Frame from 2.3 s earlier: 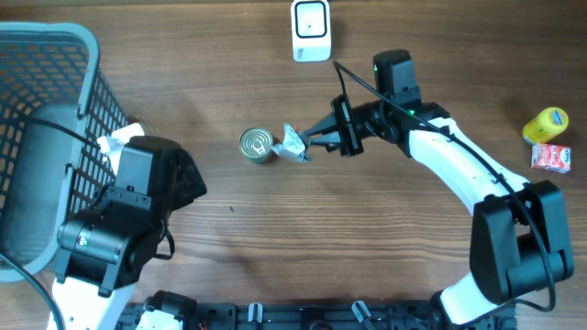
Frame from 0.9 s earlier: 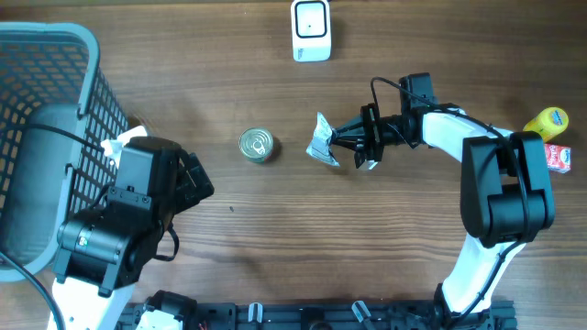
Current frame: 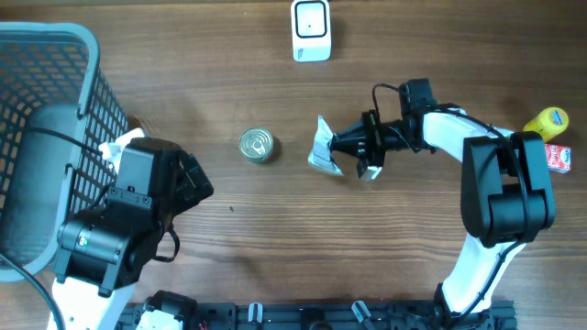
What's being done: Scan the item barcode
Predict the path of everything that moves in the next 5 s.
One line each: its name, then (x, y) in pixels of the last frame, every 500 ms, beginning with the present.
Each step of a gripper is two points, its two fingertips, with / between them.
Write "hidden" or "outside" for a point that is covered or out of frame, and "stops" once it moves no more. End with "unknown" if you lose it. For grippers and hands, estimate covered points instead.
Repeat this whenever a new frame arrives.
black and red foil snack packet: (324, 147) (328, 160) (320, 98) (326, 66) (319, 58) (310, 50) (330, 3) hidden (299, 32) (293, 37) (286, 41)
robot's left gripper: (144, 194)/(194, 169) (144, 202)/(192, 172) (146, 196)/(193, 166) (158, 187)/(204, 159) (153, 185)/(199, 158) (152, 181)/(198, 153) (146, 178)/(193, 150) (145, 177)/(192, 148) (144, 177)/(190, 147) stops
robot's right gripper: (329, 145)/(329, 146) (331, 161)/(332, 162) (325, 91)/(325, 92) (330, 69)/(330, 70) (349, 40)/(350, 41) (310, 56)/(311, 57) outside (351, 23)/(352, 23) (301, 39)/(301, 39) (299, 41)/(300, 41) (283, 39)/(283, 40)

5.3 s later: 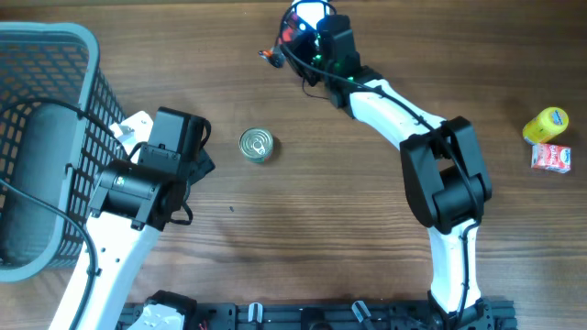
black and red foil snack packet: (283, 44) (286, 39) (278, 42) (301, 30) (317, 32) (333, 37) (440, 92) (514, 157) (531, 170) stops
small red and white box: (551, 158) (551, 158) (551, 158) (551, 158) (551, 158) (551, 158) hidden hidden hidden (583, 179) (583, 179)
robot's left gripper: (141, 182)/(188, 154) (141, 183)/(188, 155) (140, 186)/(187, 157) (139, 188)/(186, 160) (139, 188)/(186, 160) (138, 190)/(186, 162) (139, 187)/(186, 158) (139, 186)/(186, 158) (141, 180)/(188, 151) (114, 198)/(166, 168) (103, 219)/(157, 190)
robot's right gripper: (285, 47)/(286, 47) (288, 41)/(288, 42) (278, 46)/(278, 47) (302, 32)/(302, 33) (291, 38)/(291, 39) (319, 47)/(320, 48) (462, 85)/(463, 86) (523, 159)/(527, 166) (502, 124)/(531, 159) (314, 95)/(352, 113) (233, 113)/(274, 118)

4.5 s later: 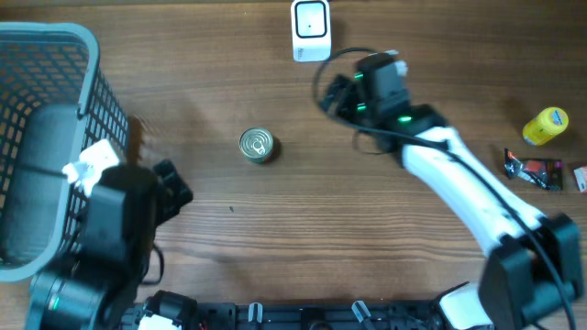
green tin can: (257, 145) (257, 145) hidden hidden hidden (282, 169) (325, 146) (317, 154) (296, 158) (279, 160) (275, 159)
robot's left gripper: (117, 193)/(169, 163) (103, 219)/(157, 190) (103, 222)/(157, 193) (102, 225)/(157, 197) stops
robot's right gripper: (327, 90)/(365, 109) (232, 111)/(273, 117) (239, 136)/(278, 127) (227, 163)/(260, 142) (237, 162)/(256, 140) (272, 183)/(285, 157) (320, 165)/(345, 137) (300, 166)/(331, 141) (265, 144)/(305, 147) (285, 154)/(314, 183) (260, 148)/(289, 178)

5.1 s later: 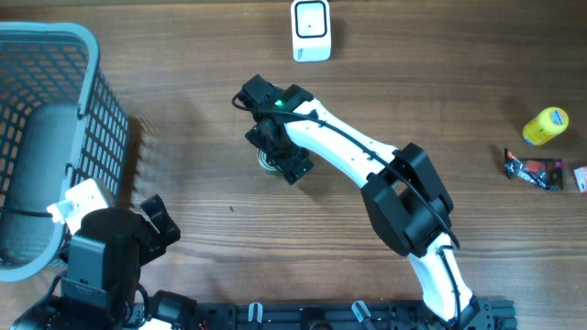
green tin can: (273, 159) (273, 159) (274, 159) (281, 161) (301, 163) (308, 162) (308, 162) (307, 162) hidden (313, 163) (320, 167)
robot's right gripper: (262, 147)/(290, 176) (258, 137)/(286, 167) (262, 142)/(289, 172) (265, 150)/(289, 169) (286, 166)/(319, 142) (291, 162)/(324, 138) (288, 153)/(327, 164) (291, 142)/(314, 173) (296, 151)/(314, 178) (303, 144)/(336, 139) (310, 164)/(344, 182)

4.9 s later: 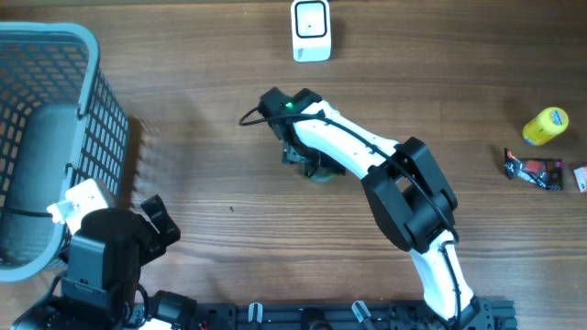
green tin can: (320, 167) hidden hidden hidden (318, 150) (323, 148) (325, 143) (323, 140) hidden (299, 23) (305, 15)
robot's right gripper: (307, 161)/(345, 170) (304, 162)/(331, 186) (300, 156)/(321, 188) (312, 151)/(326, 179) (304, 150)/(327, 169) (308, 139)/(348, 145) (312, 146)/(341, 143) (300, 128)/(329, 126) (285, 91)/(313, 84) (277, 43)/(307, 32) (305, 0)/outside

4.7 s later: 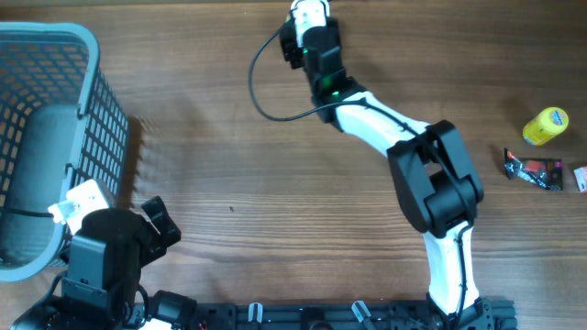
green tin can: (299, 23) (308, 9) (305, 8) (304, 8) (304, 9) hidden hidden (495, 112) (497, 111) stops
robot's left gripper: (103, 229)/(158, 201) (99, 228)/(155, 198) (97, 228)/(152, 198) (96, 228)/(151, 198) (96, 229)/(151, 199) (96, 229)/(151, 200) (97, 229)/(152, 200) (100, 231)/(155, 202) (100, 232)/(155, 203) (83, 196)/(140, 166) (26, 240)/(91, 216)
robot's right gripper: (289, 24)/(320, 15) (299, 10)/(330, 2) (295, 19)/(324, 12) (292, 7)/outside (294, 13)/(324, 5) outside (466, 54)/(502, 58) (485, 103)/(514, 114) (479, 102)/(520, 117) (534, 29)/outside (507, 260)/outside

